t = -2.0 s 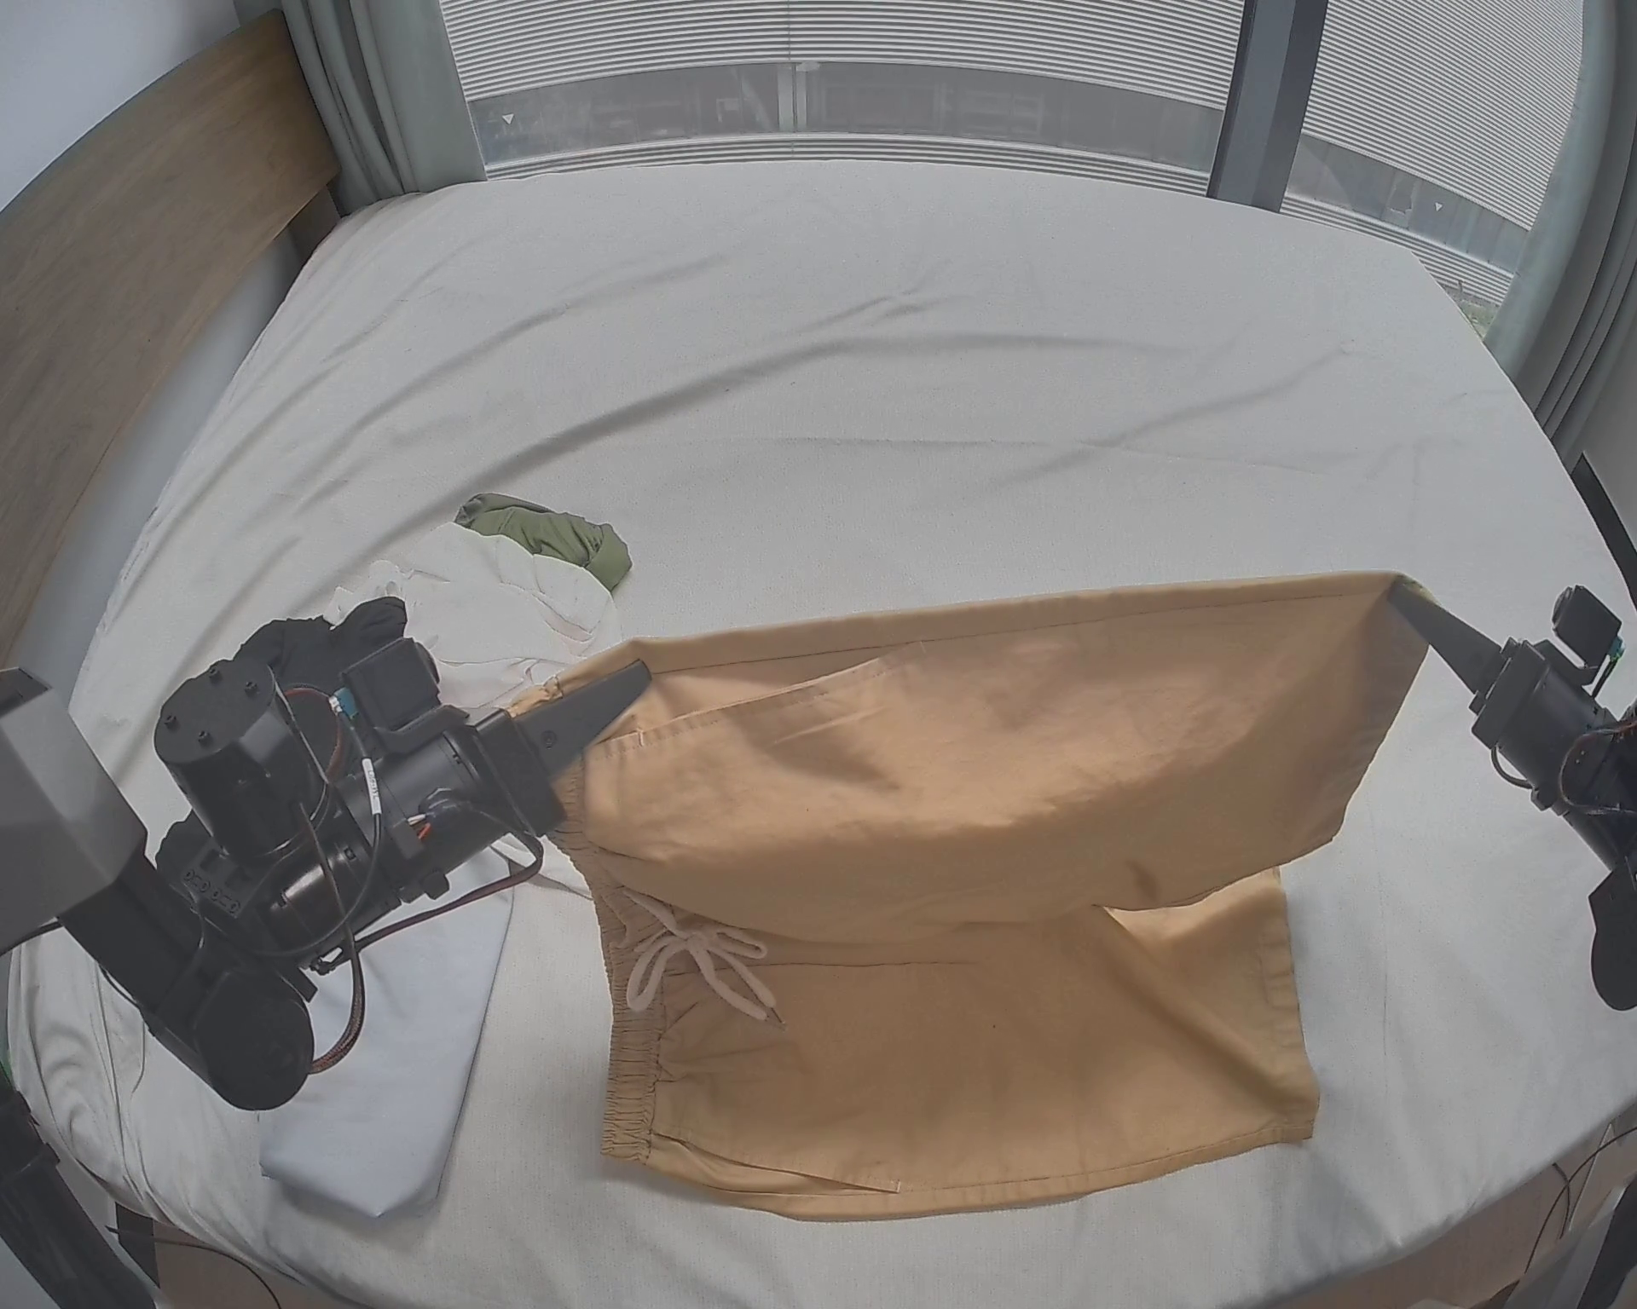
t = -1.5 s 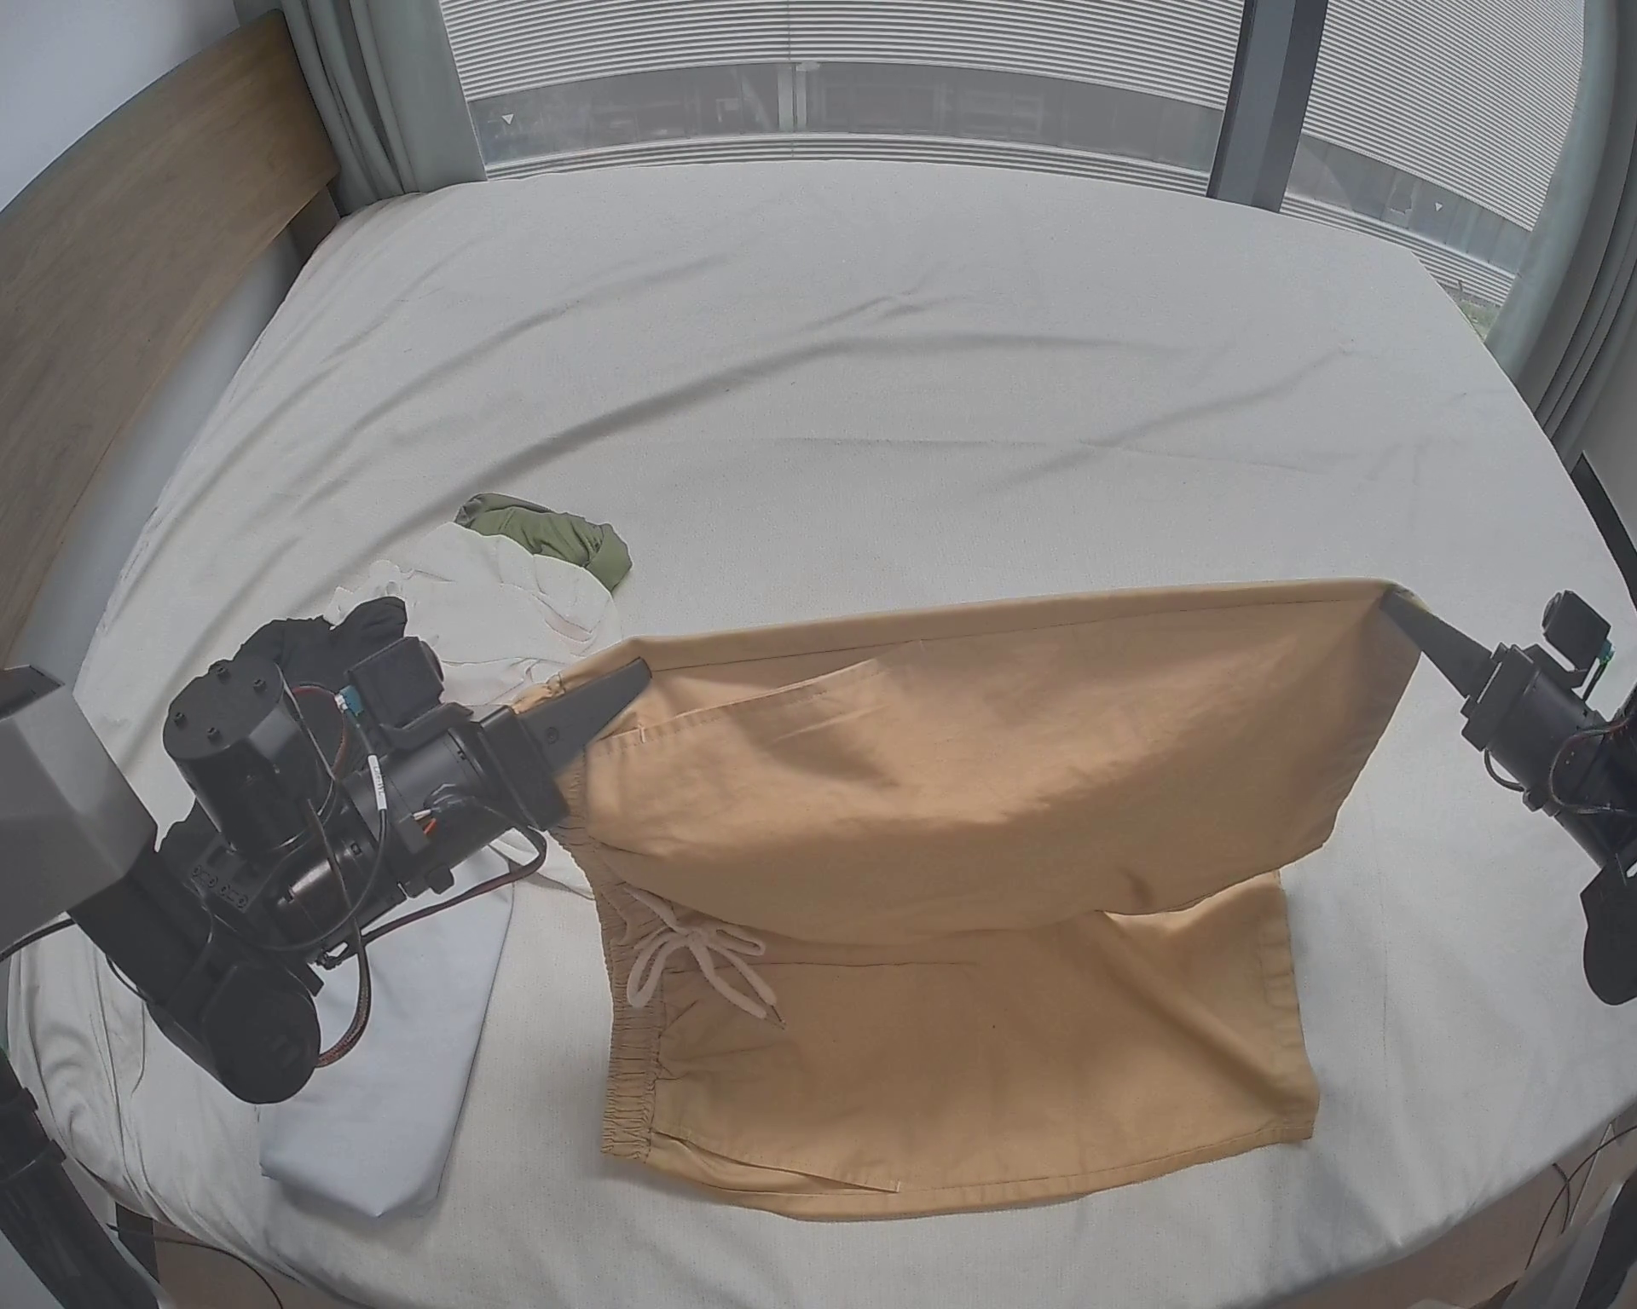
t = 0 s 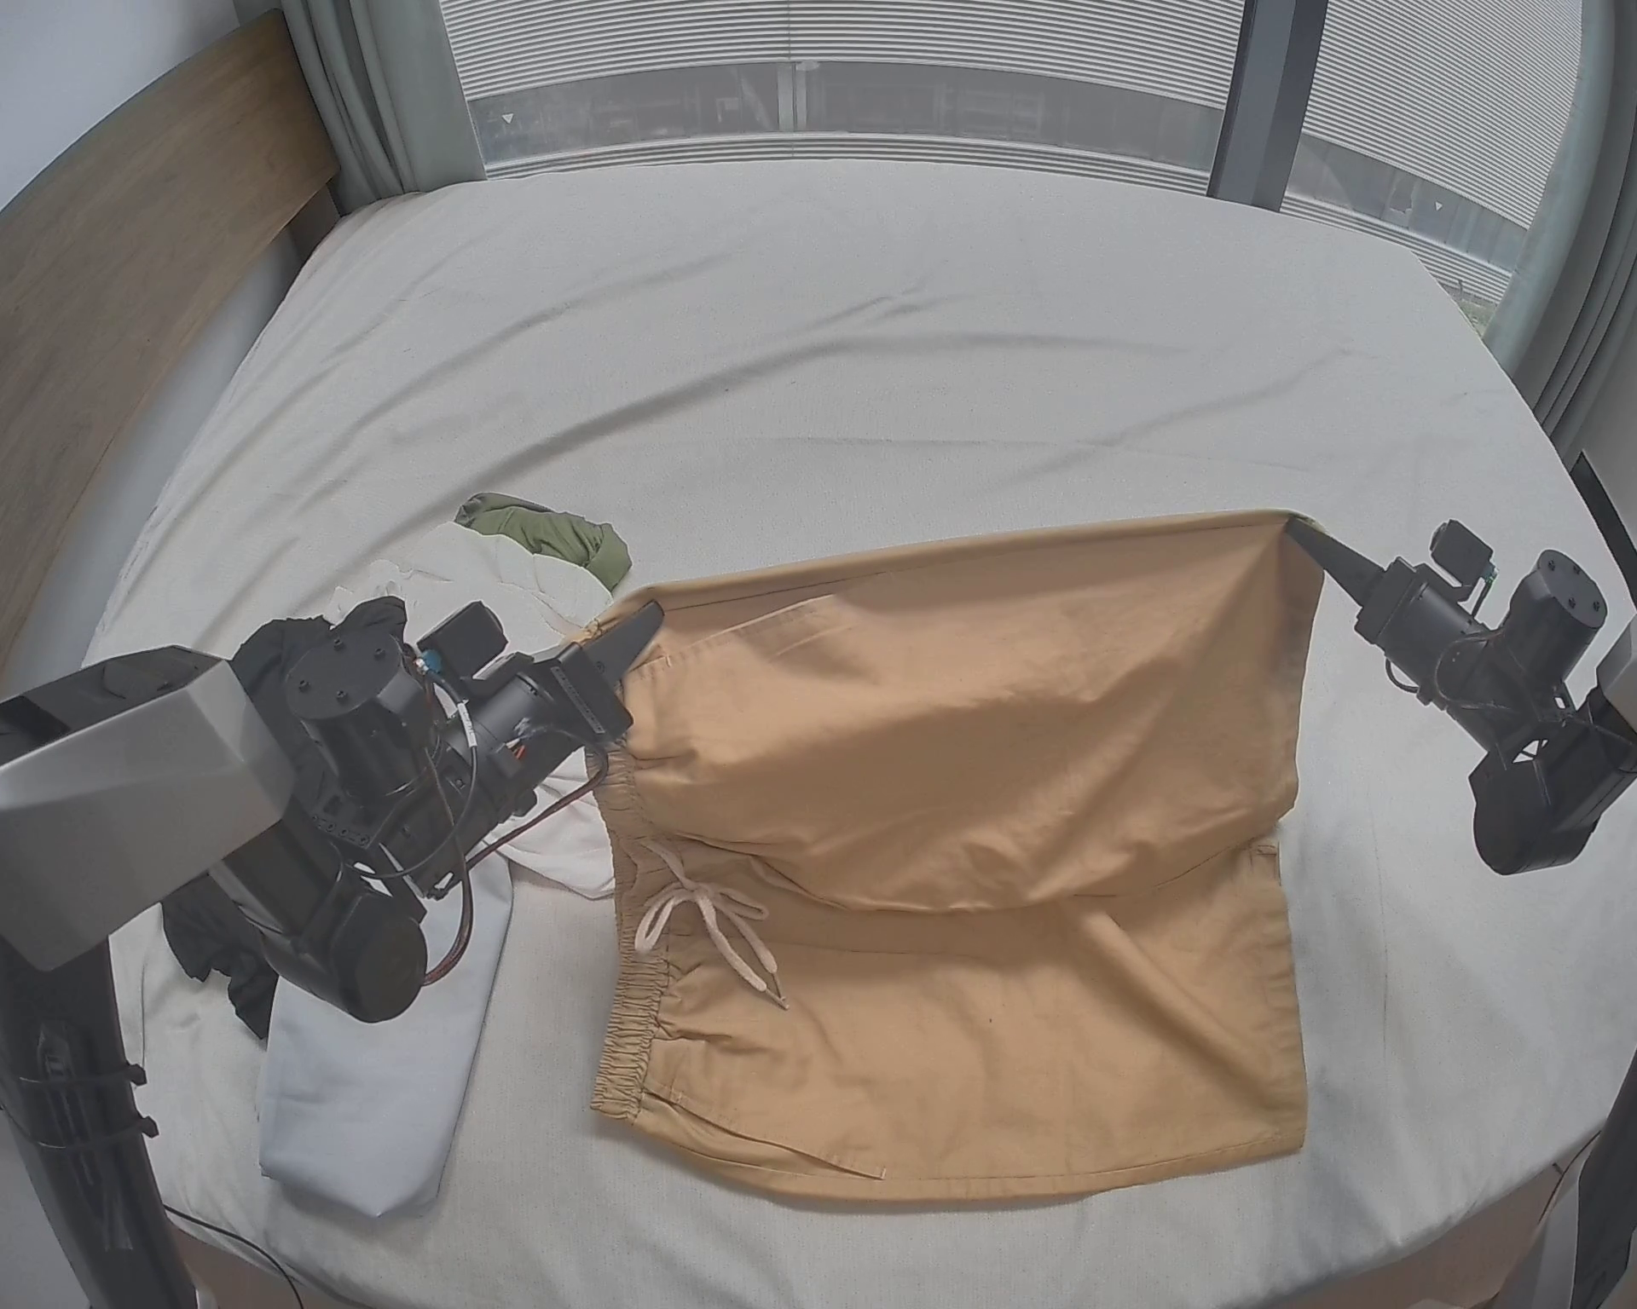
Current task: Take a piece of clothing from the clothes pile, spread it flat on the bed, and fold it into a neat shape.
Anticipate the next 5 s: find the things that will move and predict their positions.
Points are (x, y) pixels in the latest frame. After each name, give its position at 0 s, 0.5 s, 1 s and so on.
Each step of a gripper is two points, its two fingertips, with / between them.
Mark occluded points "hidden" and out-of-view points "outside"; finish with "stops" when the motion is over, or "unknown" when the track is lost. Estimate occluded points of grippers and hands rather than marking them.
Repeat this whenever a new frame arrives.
tan drawstring shorts: (962, 856) (954, 853) (942, 857) (930, 867) stops
robot's left gripper: (635, 605)/(640, 604) (614, 595)/(619, 593) (599, 605)/(653, 584) (580, 631)/(658, 598) (544, 720)/(628, 686) (506, 822)/(573, 824) (503, 951)/(581, 981) (527, 1013)/(605, 1038) (551, 1046)/(628, 1066) (591, 1046)/(667, 1058) (615, 1042)/(621, 1043)
robot's right gripper: (1299, 517)/(1301, 518) (1263, 516)/(1265, 517) (1251, 516)/(1255, 519) (1256, 574)/(1290, 596) (1297, 674)/(1336, 690) (1312, 693)/(1351, 702) stops

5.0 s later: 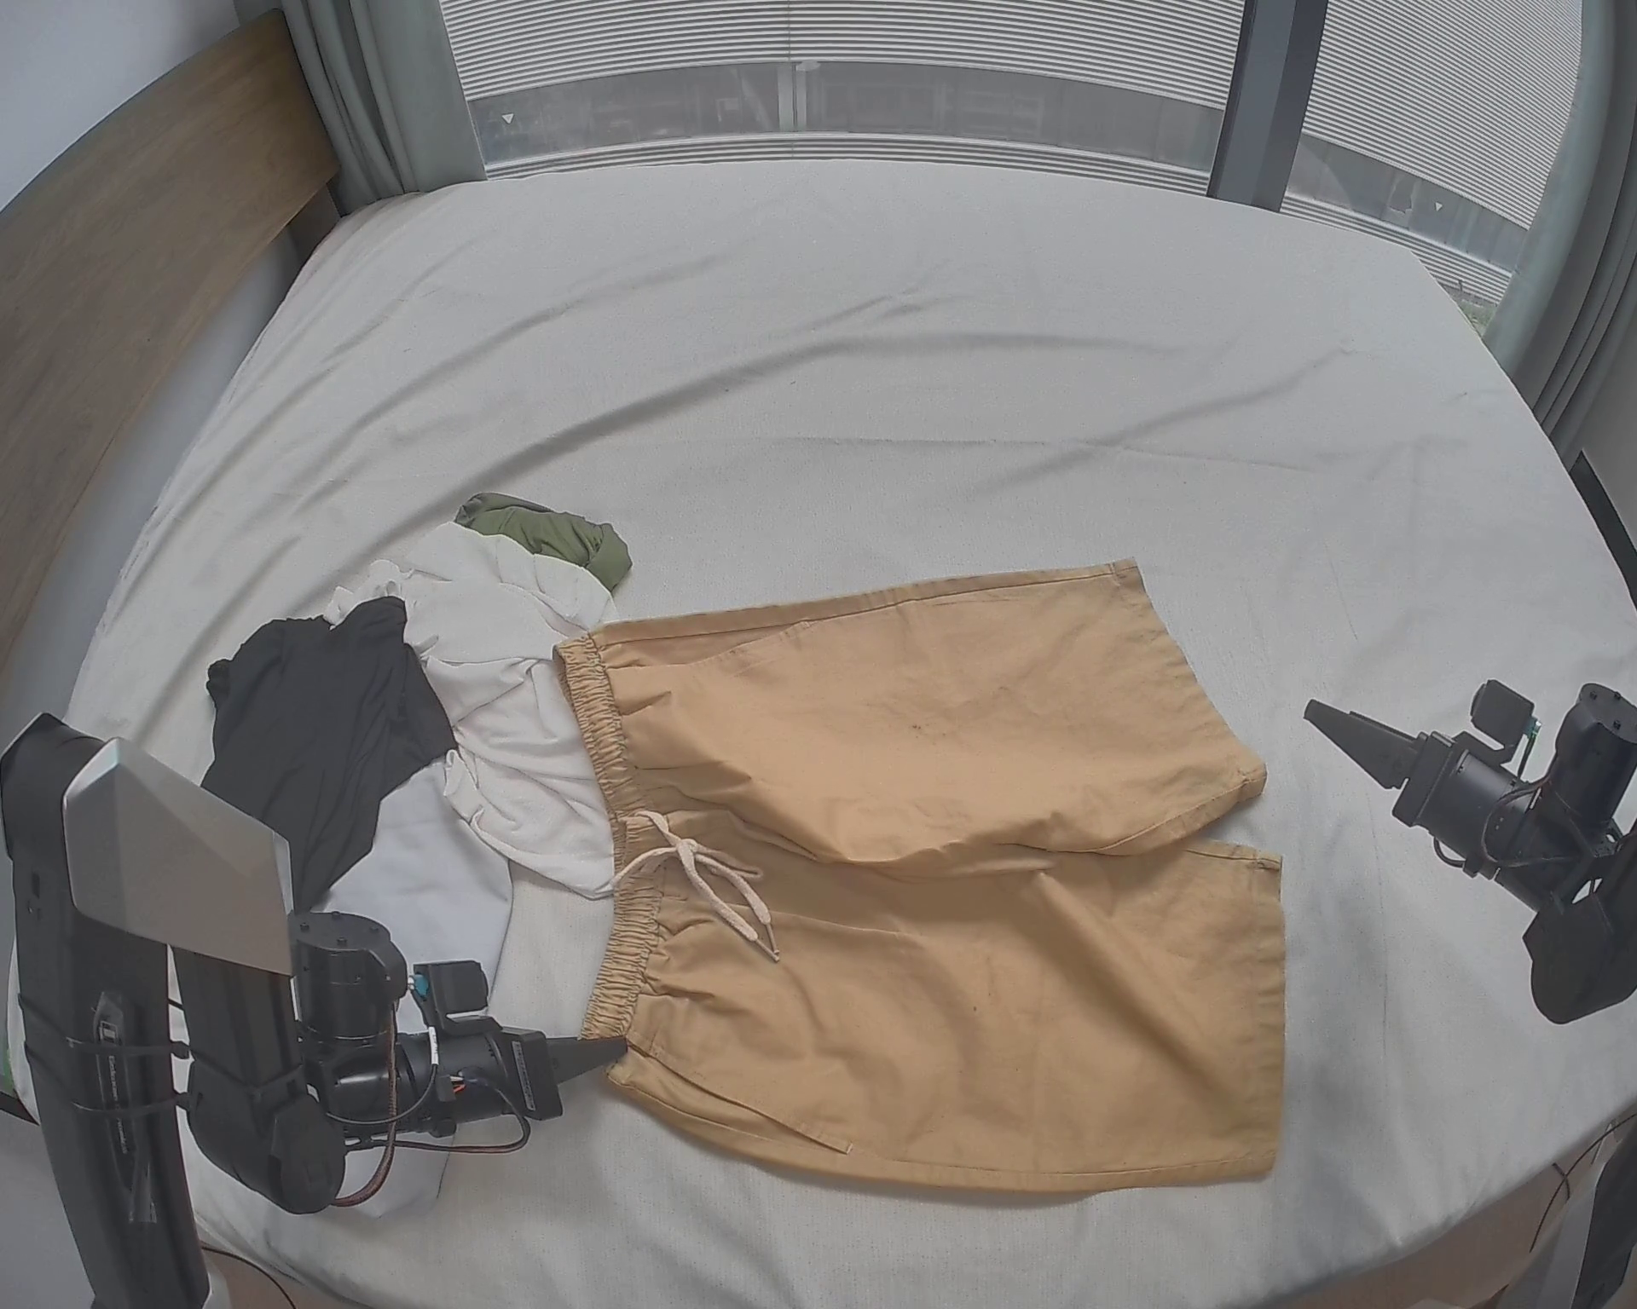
tan drawstring shorts: (926, 867) (928, 870) (929, 872) (929, 872) (929, 872) (929, 872) (929, 872) (927, 880) (926, 890) (925, 912) (924, 936)
robot's left gripper: (615, 1042)/(621, 1043) (624, 1055)/(630, 1056) (624, 1061)/(630, 1062) (621, 1063)/(627, 1064) (622, 1062)/(629, 1064) (622, 1061)/(629, 1062) (622, 1058)/(628, 1060) (617, 1063)/(623, 1065) (592, 1101)/(597, 1103) (586, 1130)/(591, 1132) (577, 1180)/(582, 1183)
robot's right gripper: (1316, 702)/(1356, 713) (1305, 795)/(1348, 798) (1282, 942)/(1335, 928) (1254, 1069)/(1310, 1055) (1231, 1123)/(1290, 1110) (1221, 1150)/(1281, 1142) (1219, 1142)/(1259, 1136) (1237, 1132)/(1240, 1131) (1240, 1125)/(1243, 1125) (1248, 1148)/(1251, 1148) (1248, 1173)/(1252, 1172)

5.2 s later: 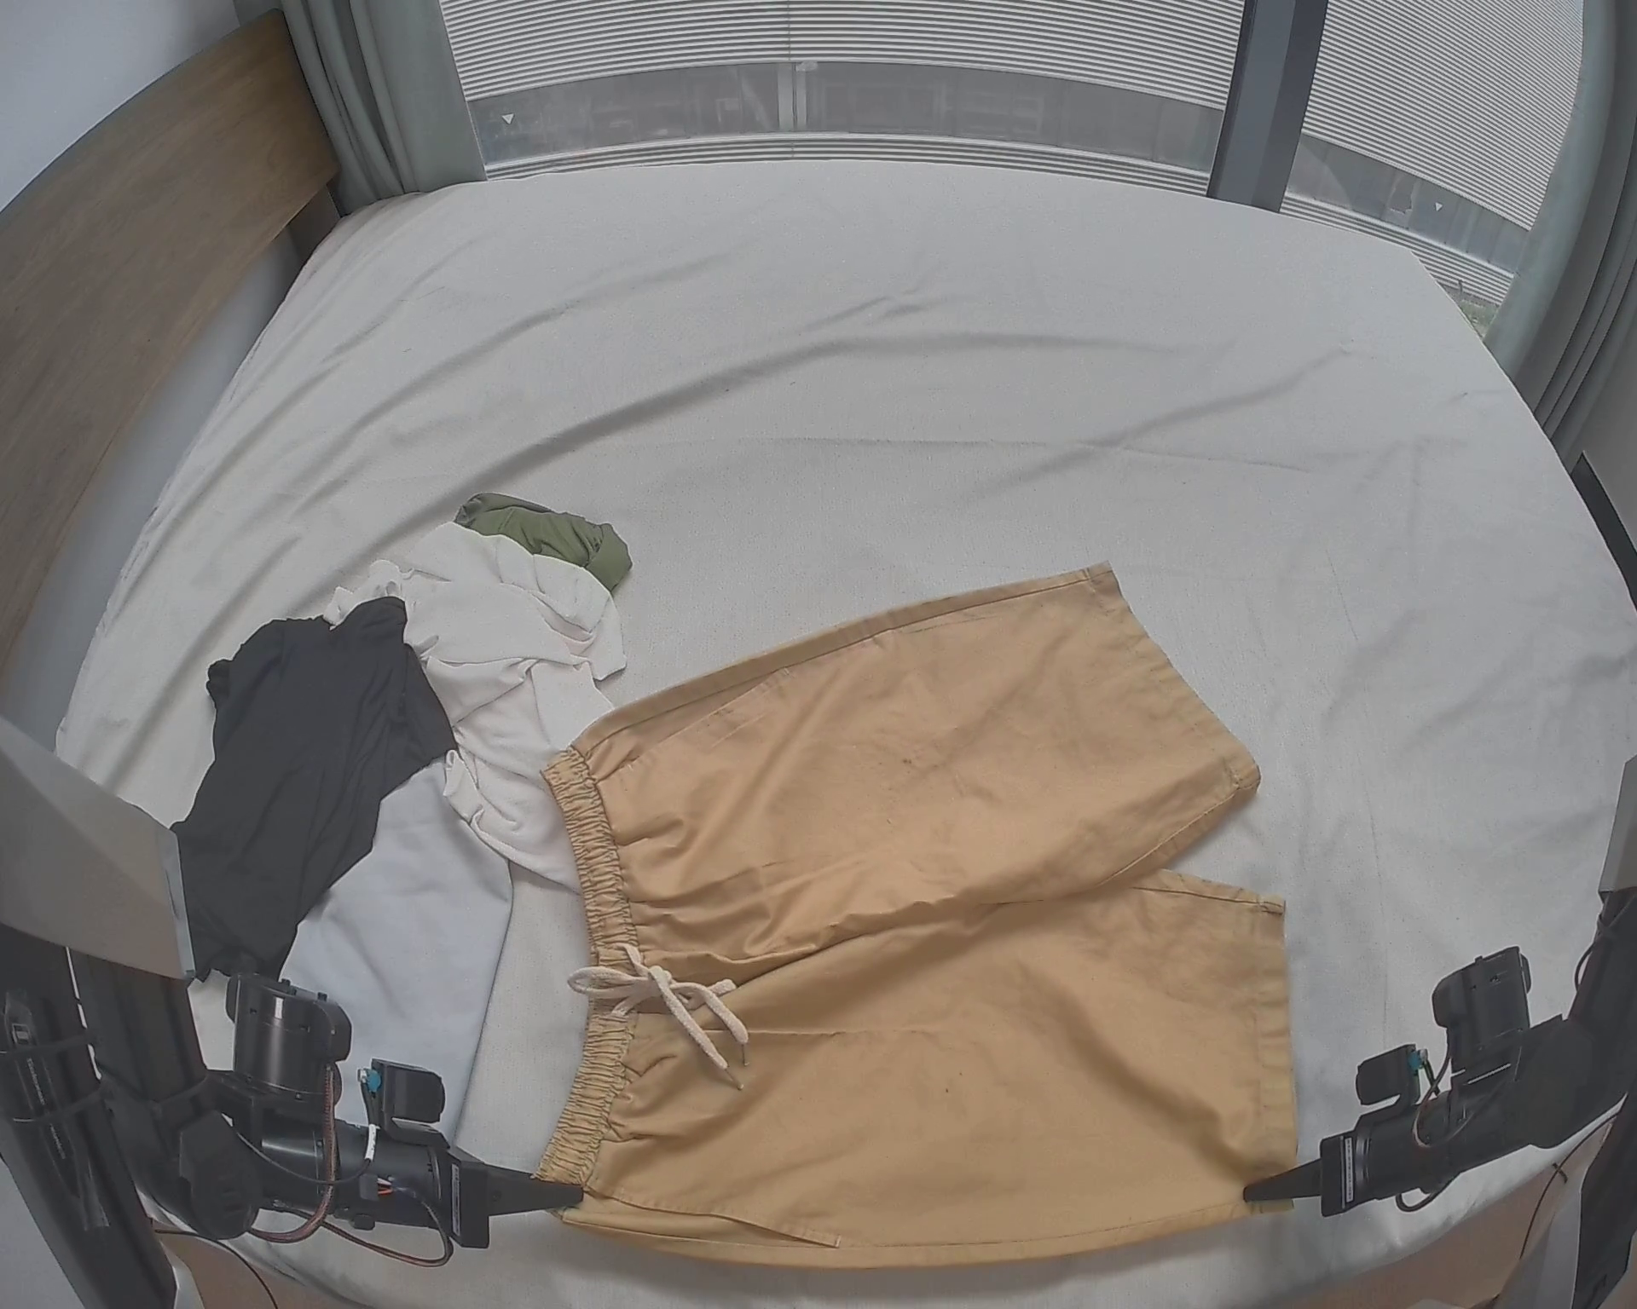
tan drawstring shorts: (923, 946) (921, 949) (919, 922) (914, 895) (911, 874) (917, 849) (931, 825) (933, 809) (931, 800) (923, 787) (923, 782)
robot's left gripper: (571, 1193)/(576, 1196) (571, 1179)/(576, 1183) (583, 1079)/(588, 1081) (586, 1051)/(591, 1052) (583, 1014)/(588, 1016) (577, 983)/(582, 984) (570, 933)/(576, 934) (562, 887)/(567, 887) (549, 841)/(555, 839) (548, 821)/(553, 819) (543, 809)/(548, 806)
robot's right gripper: (1250, 1191)/(1254, 1190) (1250, 1168)/(1253, 1167) (1249, 1068)/(1251, 1066) (1268, 967)/(1270, 966) (1266, 948)/(1268, 947) (1279, 880)/(1281, 879) (1293, 805)/(1295, 805) (1284, 735)/(1286, 735) (1273, 670)/(1275, 671) (1261, 617)/(1263, 618) (1233, 600)/(1235, 602)

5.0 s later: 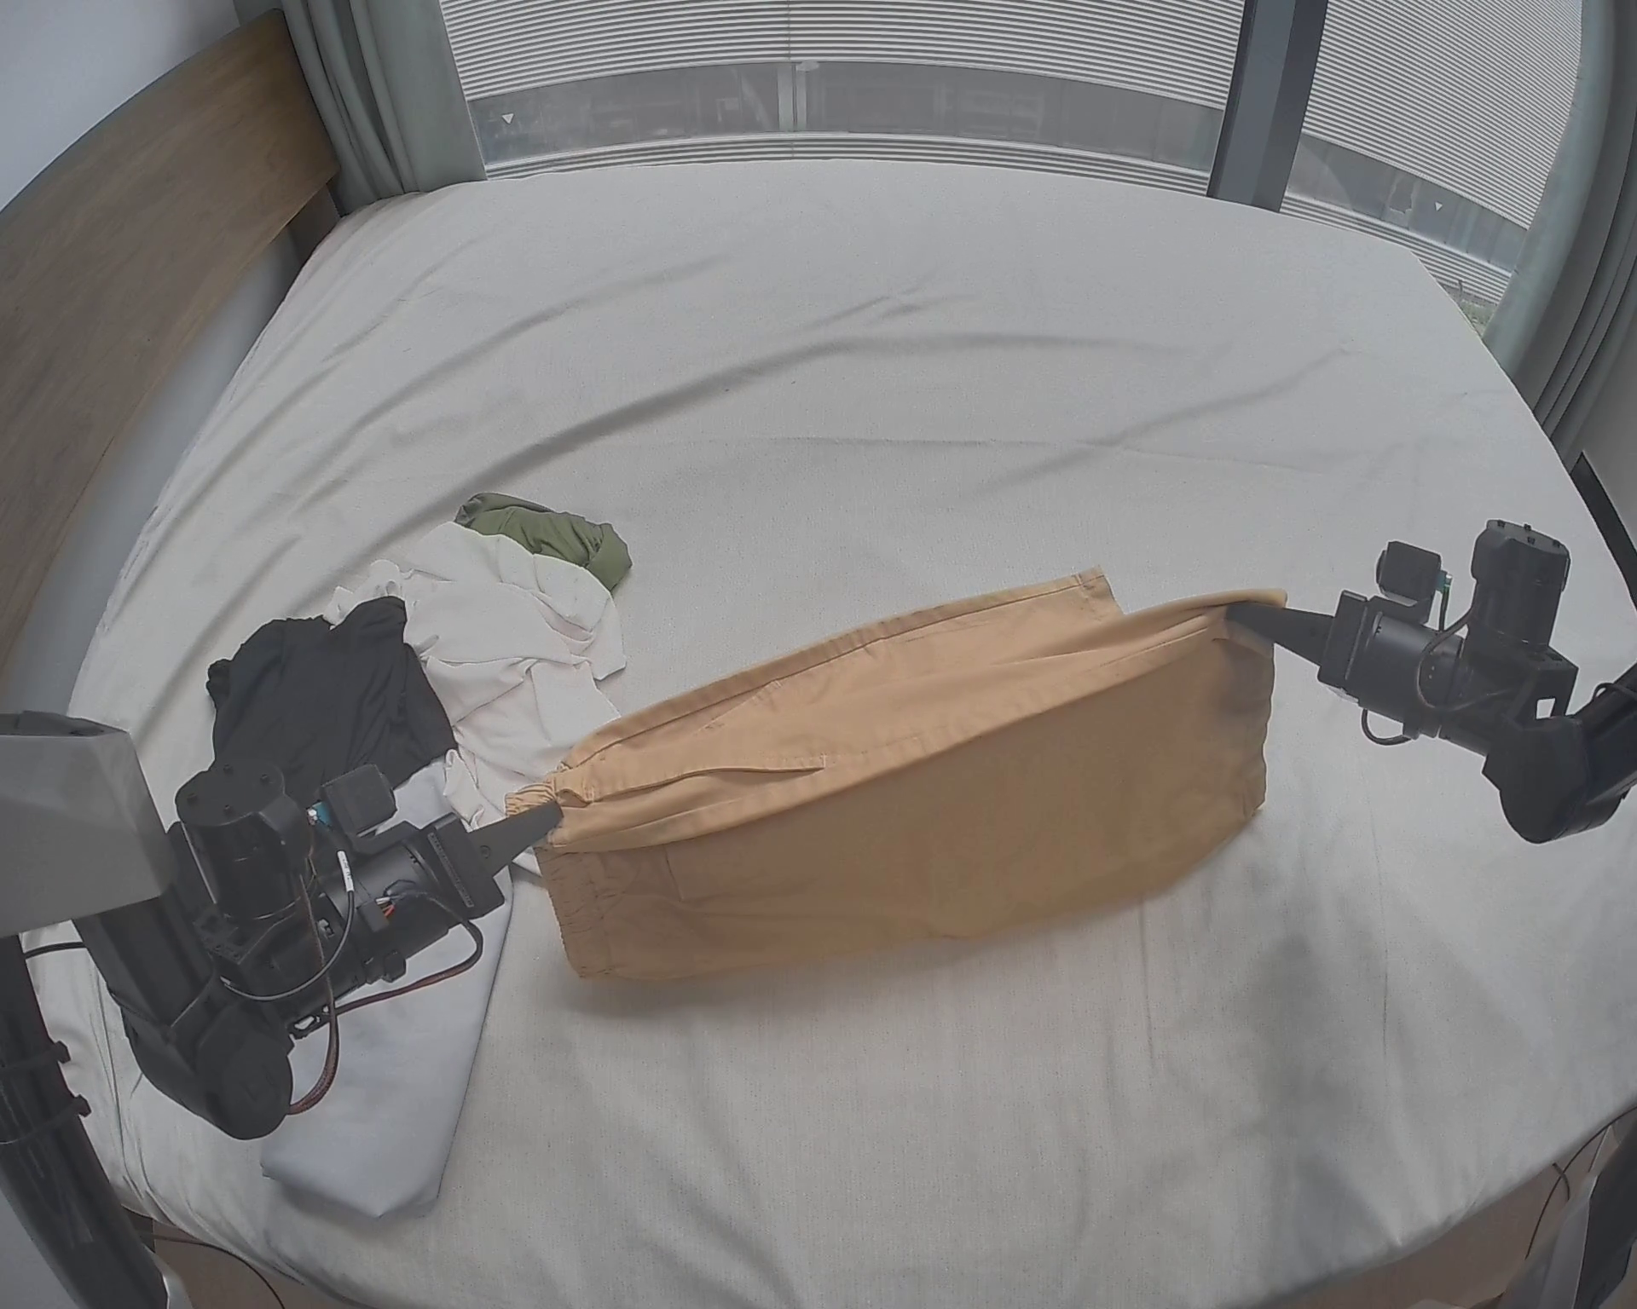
robot's left gripper: (543, 809)/(548, 806) (549, 802)/(554, 798) (552, 806)/(557, 802) (547, 811)/(562, 801) (511, 788)/(575, 740) (517, 758)/(575, 713) (532, 787)/(608, 785) (526, 817)/(614, 838) (502, 827)/(596, 860) stops
robot's right gripper: (1233, 600)/(1235, 602) (1202, 594)/(1204, 595) (1179, 603)/(1182, 604) (1161, 595)/(1186, 610) (1158, 611)/(1210, 641) (1249, 658)/(1291, 668) (1265, 727)/(1304, 739) (1252, 766)/(1293, 779) (1224, 828)/(1268, 841) (1183, 839)/(1232, 853) (1143, 831)/(1191, 843)

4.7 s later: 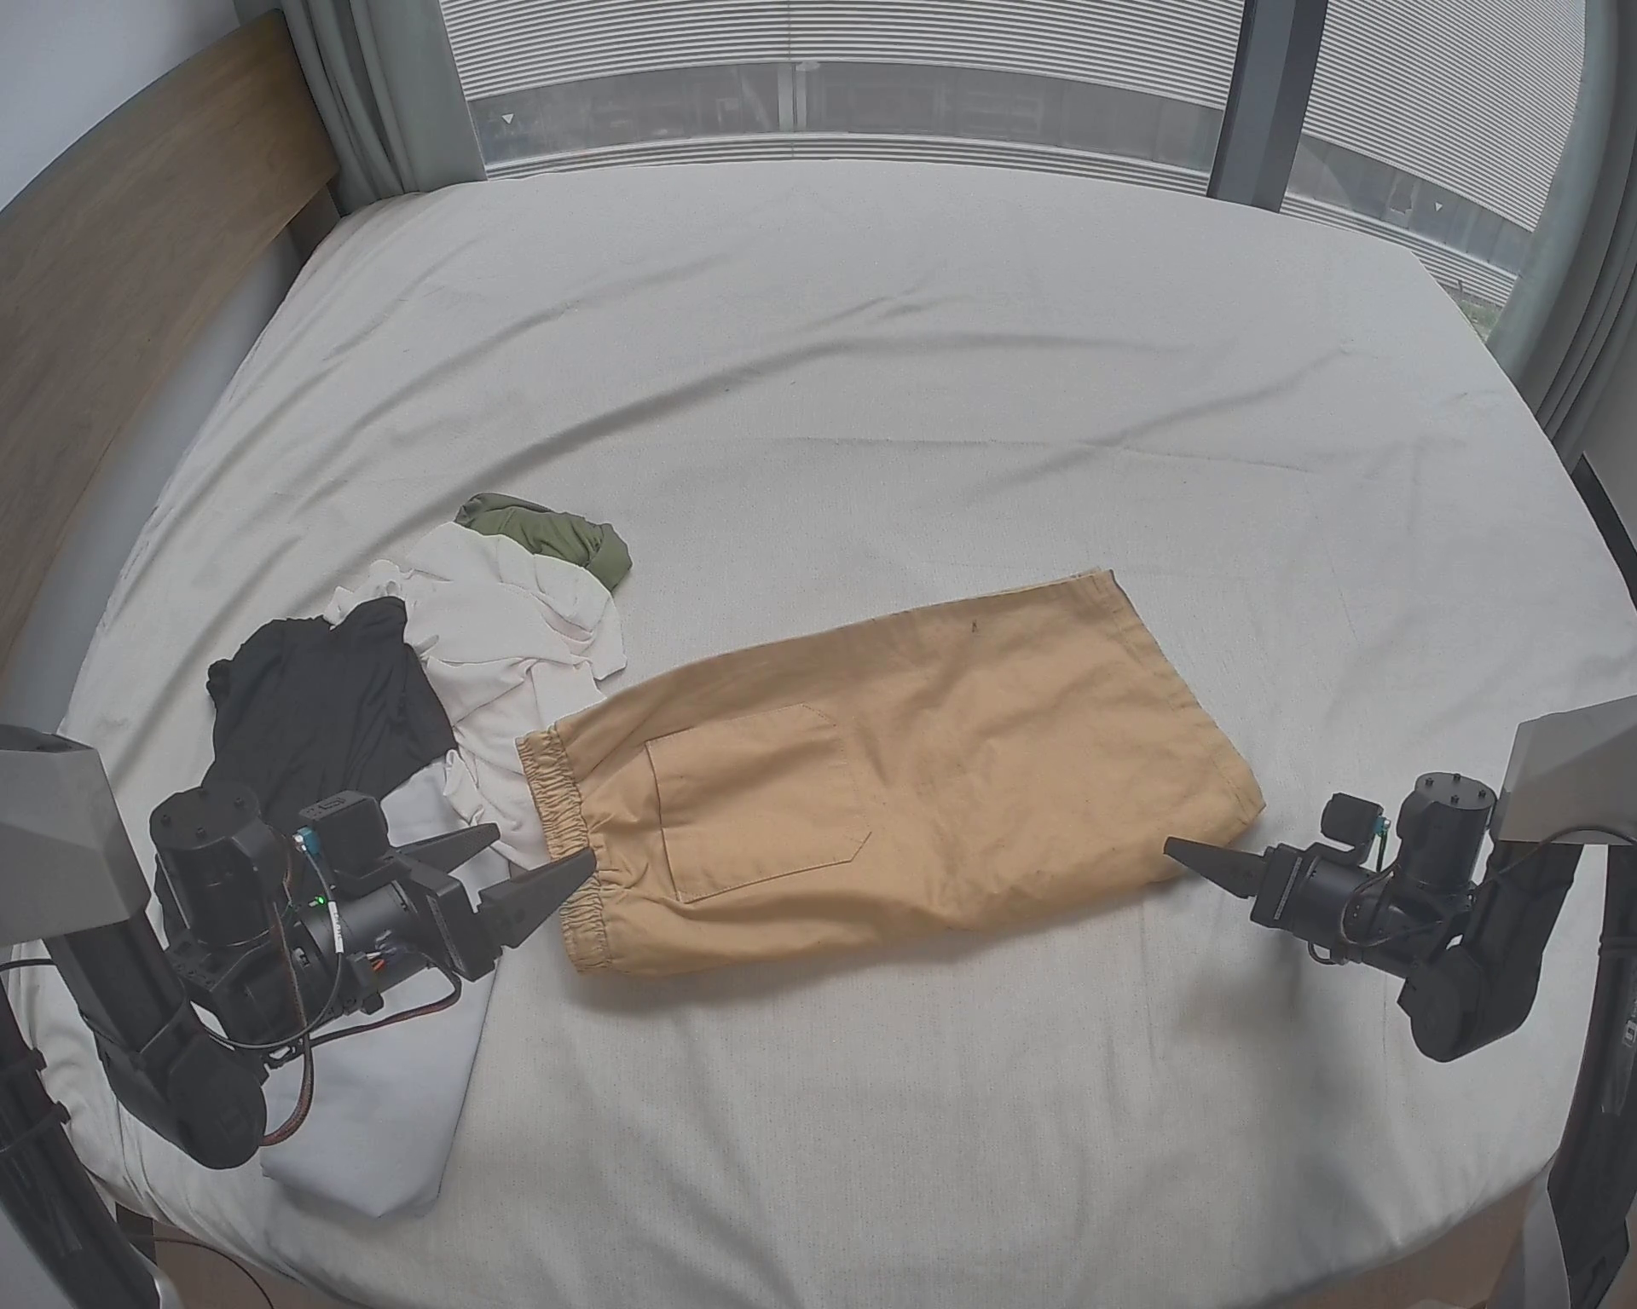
tan drawstring shorts: (900, 780) (900, 780) (900, 780) (902, 783) (910, 794) (921, 808) (926, 816) (926, 818) (926, 818) (931, 825) (935, 832)
robot's right gripper: (1170, 839)/(1219, 852) (1126, 819)/(1173, 837) (1091, 818)/(1141, 835) (1109, 830)/(1114, 832) (1115, 860)/(1118, 861) (1160, 909)/(1163, 910) (1191, 936)/(1194, 937) (1157, 945)/(1220, 948) (1073, 921)/(1149, 921) (1069, 896)/(1109, 897) (1099, 949)/(1110, 948)

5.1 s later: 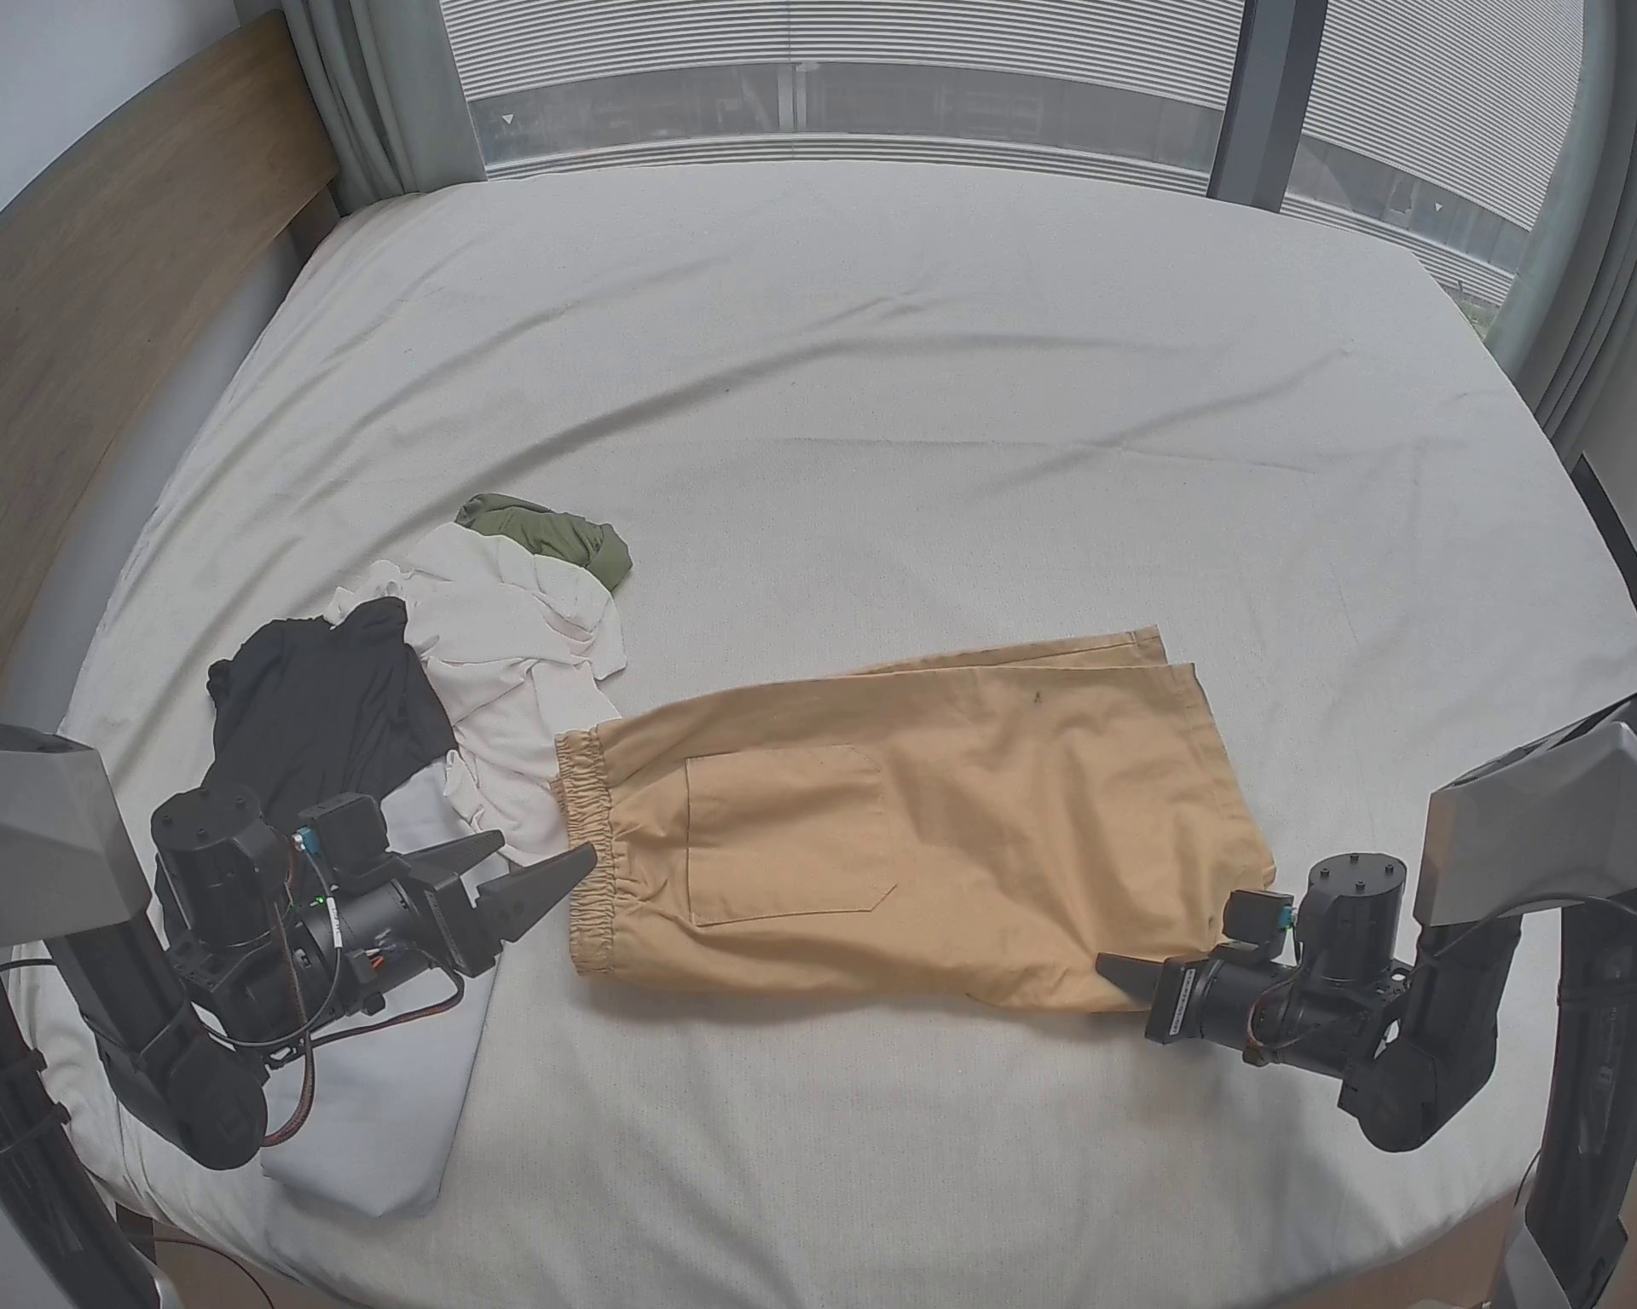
tan drawstring shorts: (936, 833) (975, 881) (1000, 913) (1017, 935) (1033, 956) stops
robot's left gripper: (500, 835)/(588, 852) (501, 836)/(588, 852) (505, 848)/(593, 864) (510, 854)/(598, 871) (516, 869)/(604, 885) (516, 866)/(603, 882) (522, 873)/(608, 886) (549, 906)/(633, 912) (616, 958)/(700, 963) (636, 984)/(721, 988) (671, 998)/(755, 1001)
robot's right gripper: (1107, 960)/(1118, 959) (1141, 1010)/(1152, 1008) (1176, 1064)/(1188, 1061) (1212, 1092)/(1223, 1090) (1210, 1062)/(1245, 1057) (1267, 970)/(1349, 979) (1354, 806)/(1420, 829) (1296, 650)/(1349, 656) (1301, 630)/(1349, 640) (1294, 633)/(1343, 642) (1289, 637)/(1338, 645)

